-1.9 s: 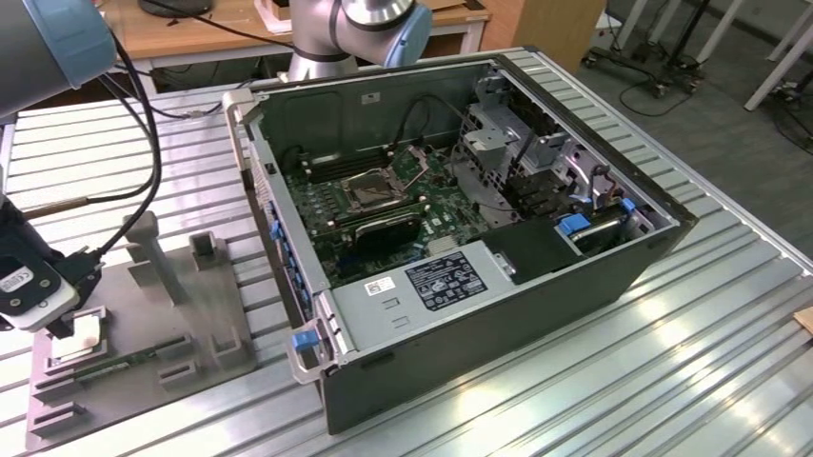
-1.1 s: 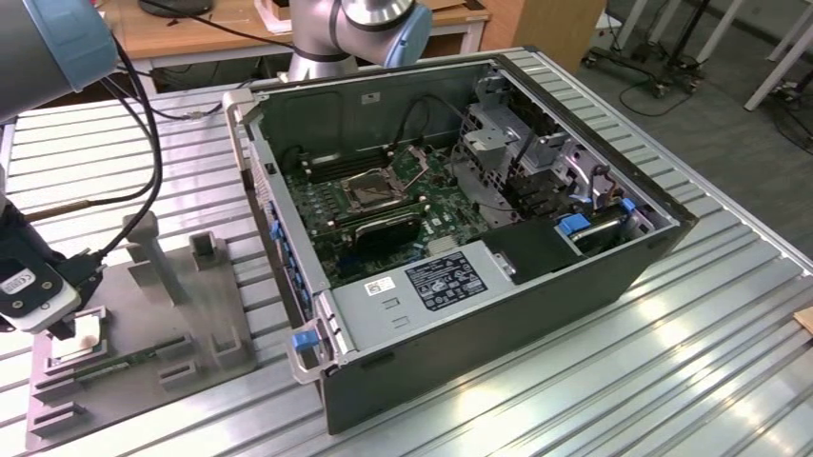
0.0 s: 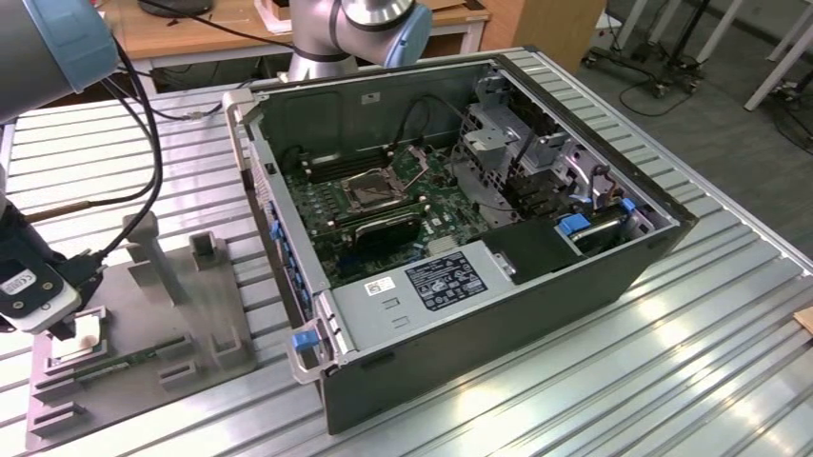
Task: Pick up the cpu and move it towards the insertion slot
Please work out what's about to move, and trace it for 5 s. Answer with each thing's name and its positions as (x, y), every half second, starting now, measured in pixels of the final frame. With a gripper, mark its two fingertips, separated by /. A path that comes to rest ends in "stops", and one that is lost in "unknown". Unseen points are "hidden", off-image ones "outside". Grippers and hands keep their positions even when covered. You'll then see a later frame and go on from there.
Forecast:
robot gripper: (62, 338)/(71, 334) (56, 340)/(78, 332) (51, 342)/(84, 331) (47, 344)/(88, 330) (44, 345)/(91, 330) (41, 347)/(95, 329) (38, 348)/(98, 329) stops

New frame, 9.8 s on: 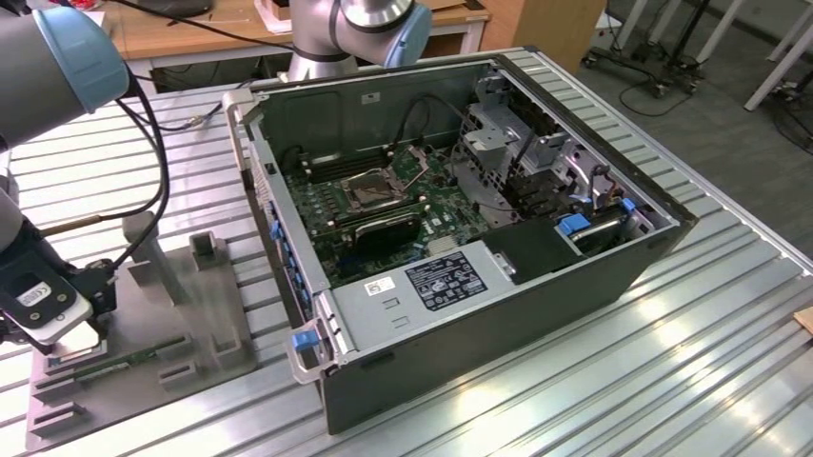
silver square CPU: (75, 340) (74, 339) (73, 338) (69, 334) (65, 329) (60, 324) (57, 322) (56, 321) stops
robot gripper: (48, 352)/(102, 335) (47, 350)/(100, 334) (45, 349)/(98, 333) (42, 346)/(95, 328) (37, 341)/(92, 323) (32, 337)/(88, 318) (29, 334)/(86, 315) (27, 333)/(84, 314) stops

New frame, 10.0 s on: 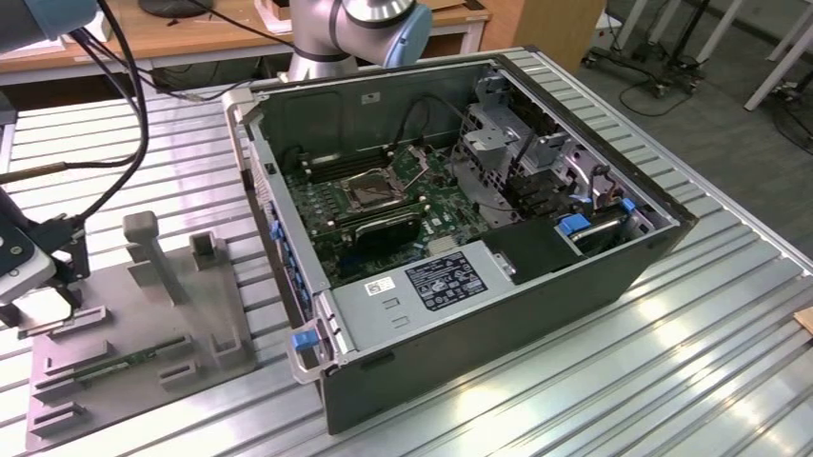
silver square CPU: (43, 307) (40, 305) (39, 304) (37, 302) (36, 302) (35, 301) (34, 300) (34, 299) (33, 298) (29, 294) (26, 291)
robot gripper: (14, 321)/(74, 302) (11, 319)/(71, 300) (9, 318)/(69, 299) (8, 317)/(69, 297) (7, 316)/(68, 296) (6, 316)/(67, 295) (5, 315)/(66, 294) (4, 314)/(66, 294) (3, 312)/(65, 293) (1, 309)/(62, 289) (0, 306)/(59, 286)

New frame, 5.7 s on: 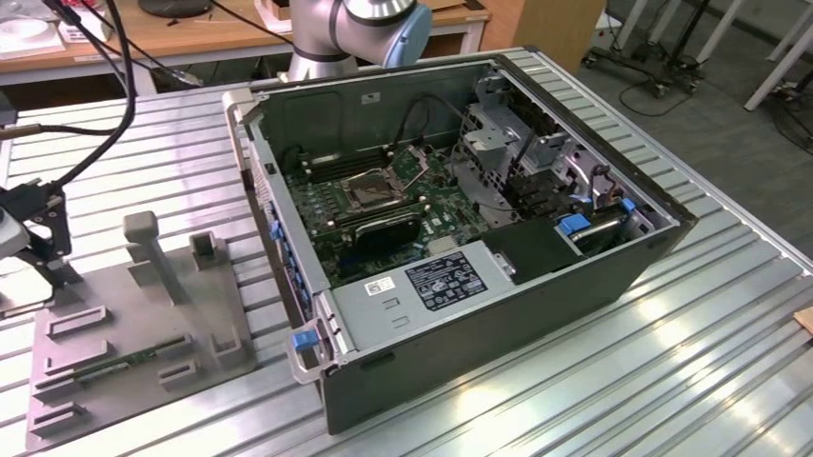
silver square CPU: (22, 286) (20, 284) (19, 283) (18, 282) (15, 279) (11, 275) (8, 272) (4, 268) (2, 264) (1, 260) (0, 258)
robot gripper: (0, 301)/(55, 282) (0, 299)/(54, 280) (0, 298)/(53, 279) (0, 297)/(52, 278) (0, 295)/(49, 276) (0, 292)/(45, 273) (0, 288)/(42, 269) (0, 285)/(39, 266) (0, 281)/(35, 262) (0, 277)/(32, 259) (0, 274)/(29, 256)

